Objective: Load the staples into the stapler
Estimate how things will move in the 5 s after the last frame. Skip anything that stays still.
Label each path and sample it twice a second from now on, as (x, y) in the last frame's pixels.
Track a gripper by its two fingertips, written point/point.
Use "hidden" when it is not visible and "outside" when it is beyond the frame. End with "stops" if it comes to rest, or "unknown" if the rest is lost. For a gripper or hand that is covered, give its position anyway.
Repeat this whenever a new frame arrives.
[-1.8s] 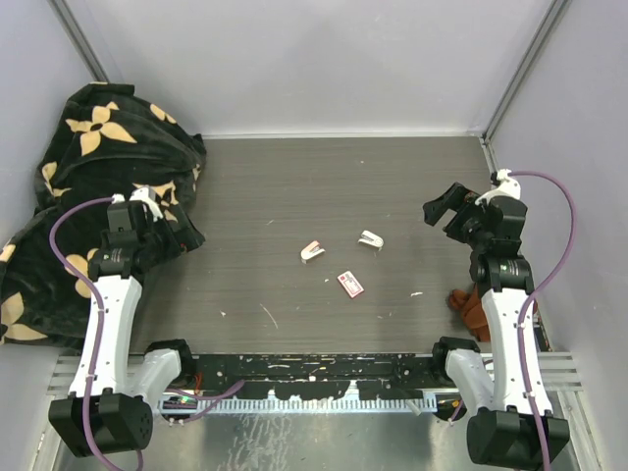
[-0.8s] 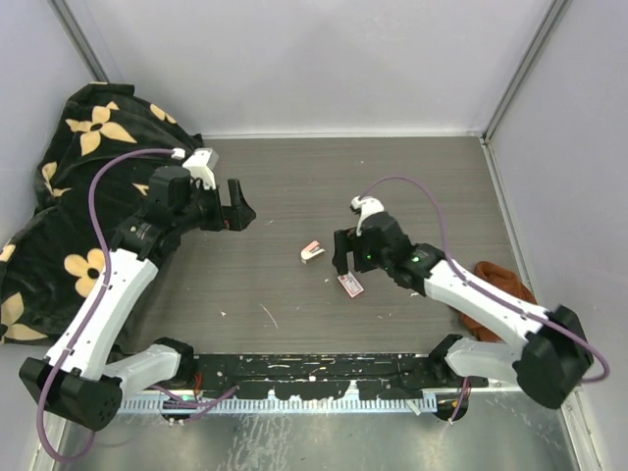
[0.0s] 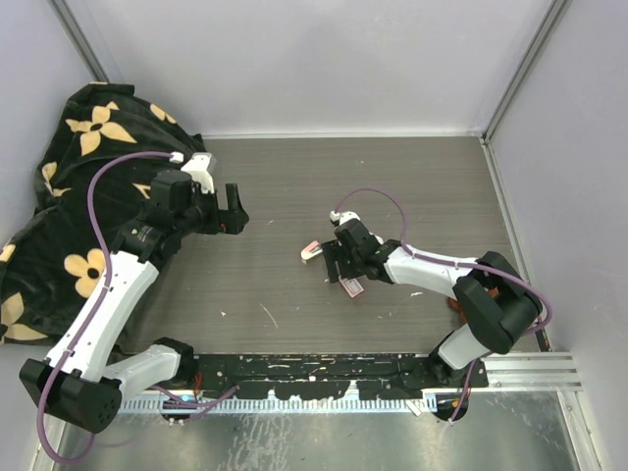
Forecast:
red and white staple box: (350, 285) (350, 285) (352, 298) (354, 307) (355, 306) hidden hidden hidden hidden hidden hidden
robot's left gripper: (213, 214)/(247, 216) (215, 215)/(249, 217) (219, 217)/(253, 219) (248, 233)/(278, 241) (300, 284)/(329, 298) (335, 297)/(363, 310) (345, 306)/(366, 318) (346, 309)/(356, 316) (333, 317)/(342, 330) stops
robot's right gripper: (330, 274)/(354, 266) (326, 281)/(348, 272) (312, 299)/(331, 288) (320, 314)/(341, 305) (364, 273)/(385, 277) (371, 268)/(395, 275) (377, 265)/(404, 275) (372, 271)/(397, 279) (352, 298)/(364, 302) (347, 306)/(356, 310) (346, 310)/(353, 313)

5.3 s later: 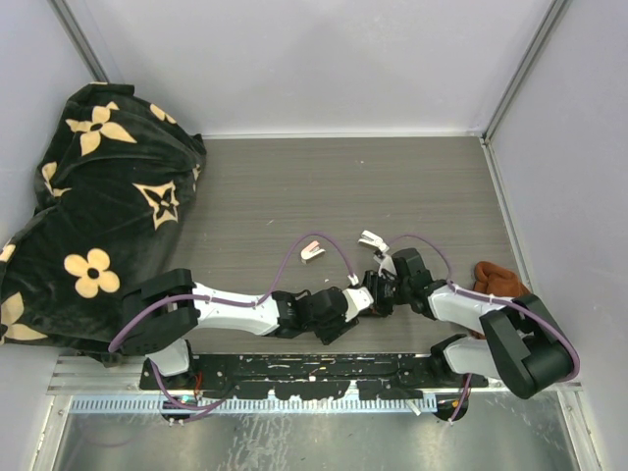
red and white staple box: hidden hidden (337, 324) (336, 325) (335, 323) (337, 315) (341, 304) stops
robot's left gripper: (334, 318)/(341, 332) (335, 318)/(342, 332) (329, 304)/(346, 333) (301, 289)/(328, 303) (294, 290)/(322, 297) (295, 293)/(320, 295) (304, 304)/(321, 303) (311, 305)/(325, 304) (316, 303)/(327, 302) (321, 301)/(329, 301) (324, 300)/(327, 300)
robot's right gripper: (345, 312)/(352, 314) (341, 318)/(348, 320) (344, 316)/(349, 318) (346, 318)/(349, 319) (345, 319)/(345, 320) (349, 308)/(349, 308) (354, 303)/(354, 303) stops

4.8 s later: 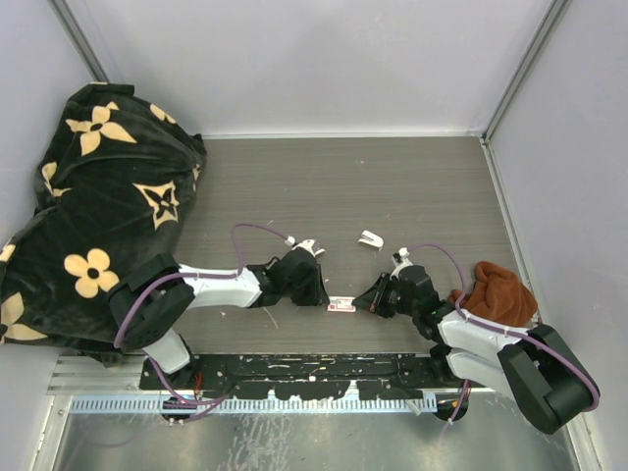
robot's left gripper: (324, 300)/(328, 300) (323, 301)/(326, 301) (327, 301)/(328, 301) (327, 301)/(327, 301) (326, 300)/(327, 300) (323, 300)/(324, 300) (319, 300)/(320, 300) (317, 301)/(318, 301) stops

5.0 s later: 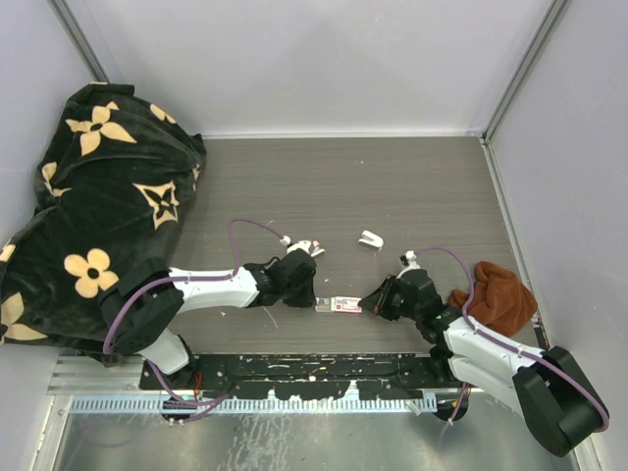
pink and white mini stapler: (312, 252) (312, 252) (312, 252) (312, 252) (312, 252) (312, 252) hidden hidden hidden (333, 273) (332, 272)
robot's left gripper: (313, 300)/(314, 300) (300, 299)/(317, 300) (277, 278)/(307, 282) (282, 244)/(309, 254) (299, 237)/(319, 250) (303, 244)/(320, 255) (306, 252)/(315, 258) (310, 263)/(317, 272) (323, 267)/(329, 279) stops
robot's right gripper: (361, 303)/(361, 303) (356, 296)/(367, 302) (361, 287)/(382, 293) (363, 277)/(385, 282) (364, 280)/(386, 285) (364, 280)/(386, 285) (364, 280)/(386, 286) (353, 282)/(375, 286) (338, 284)/(351, 281) (335, 281)/(343, 279) (333, 276)/(340, 274)

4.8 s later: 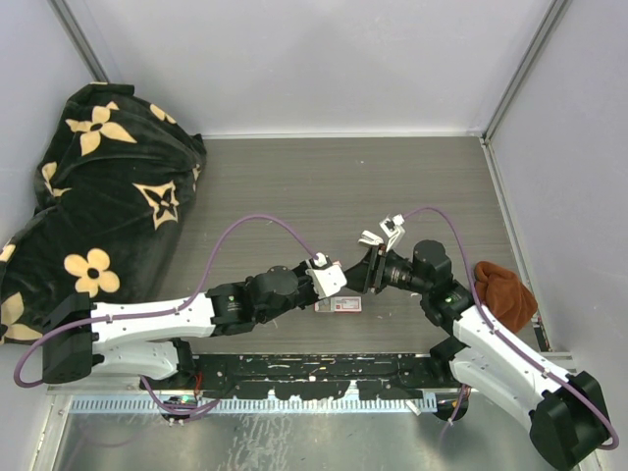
pink and white mini stapler: (332, 272) (332, 272) (326, 273) (323, 277) (324, 283) stops
robot's left gripper: (324, 268)/(330, 280) (325, 270)/(331, 282) (307, 257)/(329, 290) (296, 247)/(327, 262) (294, 265)/(325, 278) (297, 267)/(328, 279) (296, 265)/(328, 276) (288, 262)/(318, 272) (295, 270)/(318, 275) (305, 272)/(322, 275) (315, 274)/(320, 275)
robot's right gripper: (334, 279)/(341, 276) (333, 276)/(337, 274) (332, 275)/(336, 272) (319, 282)/(324, 273) stops

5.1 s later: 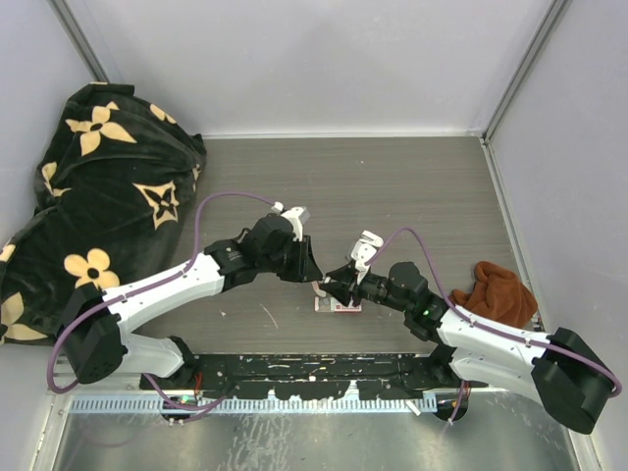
pink and white mini stapler: (322, 286) (299, 278) hidden hidden hidden (280, 275) (282, 278) (292, 276) (294, 273) (297, 270) (297, 268)
robot's left gripper: (315, 274)/(320, 275) (296, 269)/(301, 270) (270, 262)/(276, 263) (272, 260)/(278, 261) (271, 262)/(277, 263) (270, 264)/(275, 265) (265, 268)/(270, 269) (254, 271)/(254, 271) (243, 271)/(268, 269) (249, 269)/(276, 267) (252, 261)/(281, 259)
robot's right gripper: (320, 285)/(325, 274) (313, 284)/(330, 265) (308, 267)/(323, 272) (287, 263)/(299, 268) (282, 267)/(287, 268) (284, 270)/(285, 270) (295, 278)/(296, 279) (310, 279)/(312, 279) (308, 276)/(309, 277) (311, 274)/(317, 276) (329, 267)/(342, 271)

